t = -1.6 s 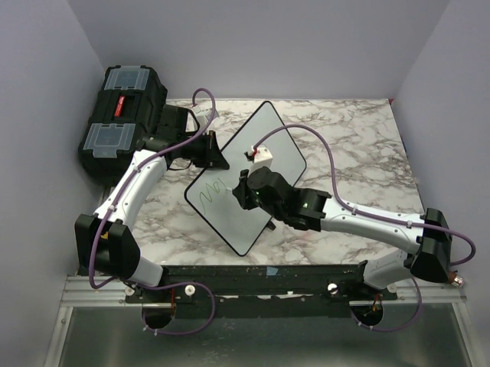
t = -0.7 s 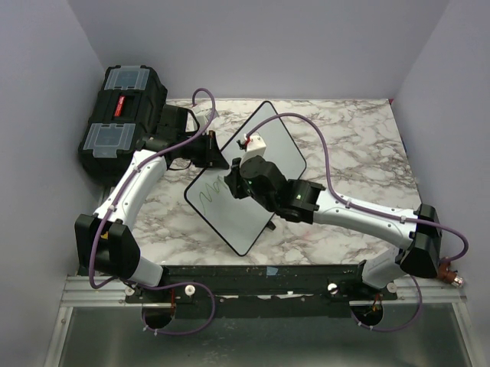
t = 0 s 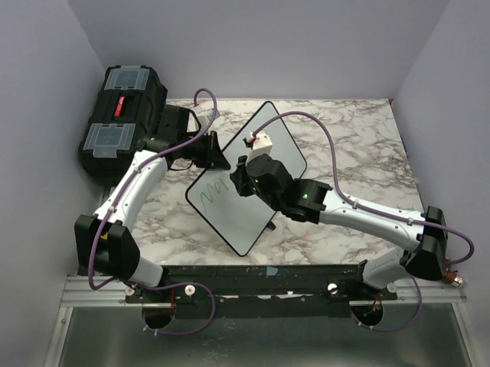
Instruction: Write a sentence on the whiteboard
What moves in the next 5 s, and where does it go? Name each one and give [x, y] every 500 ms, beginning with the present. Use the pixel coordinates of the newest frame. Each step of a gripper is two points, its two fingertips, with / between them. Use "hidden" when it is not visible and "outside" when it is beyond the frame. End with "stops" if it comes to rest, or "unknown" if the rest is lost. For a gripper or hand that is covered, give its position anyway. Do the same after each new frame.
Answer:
white marker pen: [239, 177] [245, 182] [247, 183] [245, 180] [245, 175] [244, 177] [243, 180] [255, 176] [269, 169] [284, 162] [278, 158]
robot's right gripper: [233, 174]/[234, 174] [245, 181]/[247, 180] [241, 181]/[243, 180] [240, 179]/[241, 178] [240, 171]/[241, 171] [237, 173]/[238, 173] [237, 179]/[238, 178] [246, 181]/[247, 180] [261, 159]/[263, 159] [281, 158]/[283, 158] [286, 157]/[288, 157]

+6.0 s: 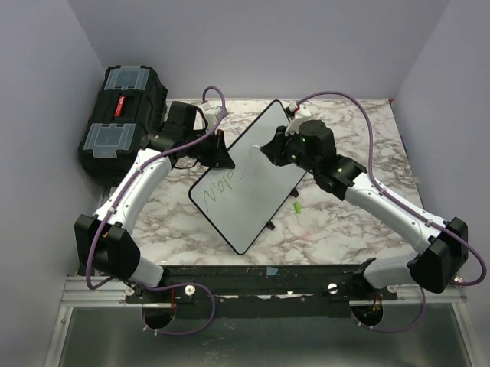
white marker pen: [267, 151] [260, 144] [256, 153] [265, 175] [263, 177] [256, 166] [259, 162] [262, 156] [268, 156] [272, 156] [270, 160]
robot's right gripper: [263, 147]/[265, 147] [256, 142]/[257, 142] [252, 151]/[253, 151] [261, 174]/[263, 173] [259, 184]/[260, 184] [254, 163]/[255, 163] [256, 160]/[257, 160] [259, 154]/[260, 153] [267, 152]/[268, 152] [269, 154]/[270, 154] [266, 157]/[267, 157]

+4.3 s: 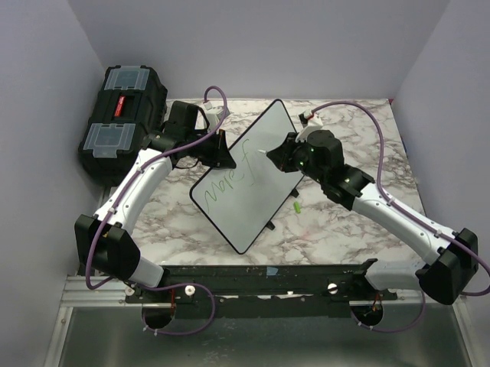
white marker pen: [273, 155] [270, 158] [268, 164] [267, 165] [267, 160] [266, 156] [272, 153] [272, 155] [275, 161] [276, 163] [273, 158]
robot's right gripper: [269, 153]/[271, 153] [267, 156]/[269, 156] [263, 160]/[264, 160] [265, 165]/[266, 165] [267, 158]/[268, 158] [262, 155]/[263, 154] [269, 150]/[270, 150] [268, 153]/[269, 152] [270, 160]/[271, 160] [271, 163]/[272, 163] [268, 156]/[269, 156]

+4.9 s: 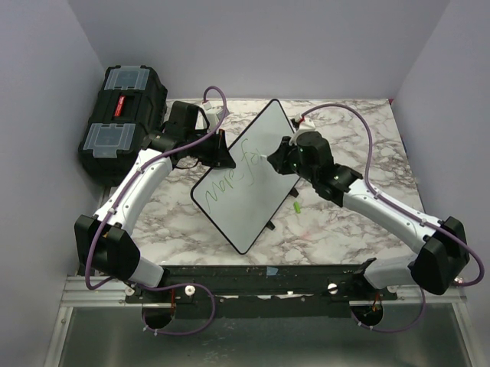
white marker pen: [274, 160] [271, 148] [274, 145] [274, 148] [275, 150] [276, 154] [275, 149] [277, 151] [279, 156] [276, 145] [278, 142]
robot's right gripper: [269, 158]/[270, 158] [265, 147]/[267, 147] [269, 143]/[271, 143] [273, 146]/[274, 146] [269, 148]/[271, 148] [272, 156]/[273, 156] [269, 146]/[270, 146] [269, 146]/[270, 146] [273, 155]/[275, 155] [269, 142]/[271, 142] [271, 139]/[273, 138]

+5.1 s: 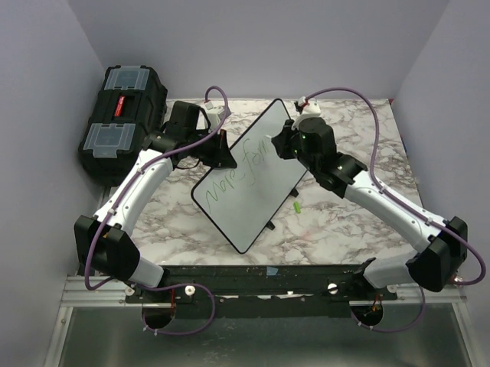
white marker pen: [279, 142] [291, 149] [302, 154] [307, 156] [310, 160] [309, 159] [308, 158] [307, 154] [303, 151] [300, 150] [297, 149]
robot's right gripper: [275, 139]/[276, 138] [287, 149]/[289, 149] [298, 150]/[300, 150] [304, 153]/[306, 153] [308, 158]/[309, 158] [305, 159]/[306, 159] [305, 157]/[306, 157] [306, 152]/[307, 152] [301, 149]/[302, 150] [298, 142]/[299, 142] [292, 141]/[293, 141]

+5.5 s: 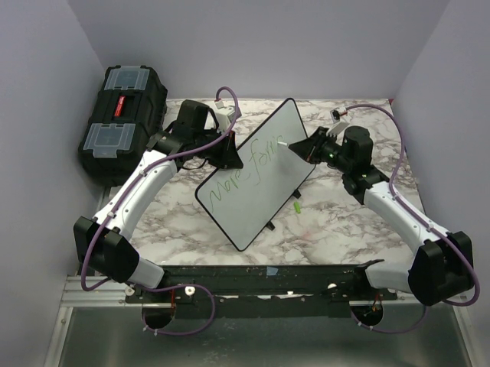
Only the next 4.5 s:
white marker pen: [294, 148] [297, 143] [299, 145] [301, 147] [307, 142] [305, 134] [302, 134] [302, 142] [302, 141] [301, 134]
robot's right gripper: [290, 146]/[291, 146] [294, 145]/[295, 145] [294, 137]/[295, 137] [296, 146]/[297, 146] [305, 140]/[306, 140] [301, 131]/[302, 131] [298, 132]/[299, 132] [298, 142]/[299, 142] [298, 141]/[299, 141] [297, 132]/[298, 132]

